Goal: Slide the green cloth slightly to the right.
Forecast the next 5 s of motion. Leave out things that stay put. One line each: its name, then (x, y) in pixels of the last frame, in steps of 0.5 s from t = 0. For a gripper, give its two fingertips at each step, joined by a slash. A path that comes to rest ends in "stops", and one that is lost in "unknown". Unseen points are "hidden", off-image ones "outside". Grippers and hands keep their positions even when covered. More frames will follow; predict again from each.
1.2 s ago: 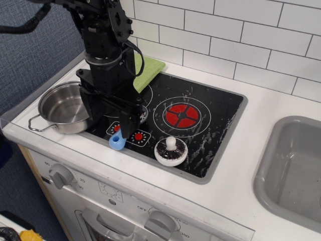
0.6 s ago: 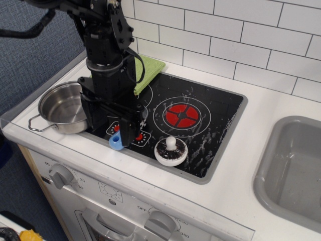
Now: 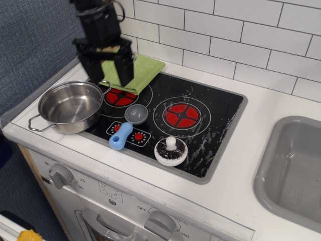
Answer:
green cloth: (128, 72) (128, 72) (128, 72) (128, 72) (151, 81) (186, 89) (191, 91) (189, 91) (186, 89) (182, 89) (182, 89)
black robot gripper: (95, 82)/(125, 85) (111, 71)/(138, 76) (113, 73)/(140, 79) (116, 74)/(141, 81) (139, 82)/(166, 90) (174, 89)/(201, 98) (177, 91)/(205, 100) (173, 84)/(201, 93) (169, 74)/(196, 85) (167, 72)/(194, 84) (167, 71)/(194, 83)

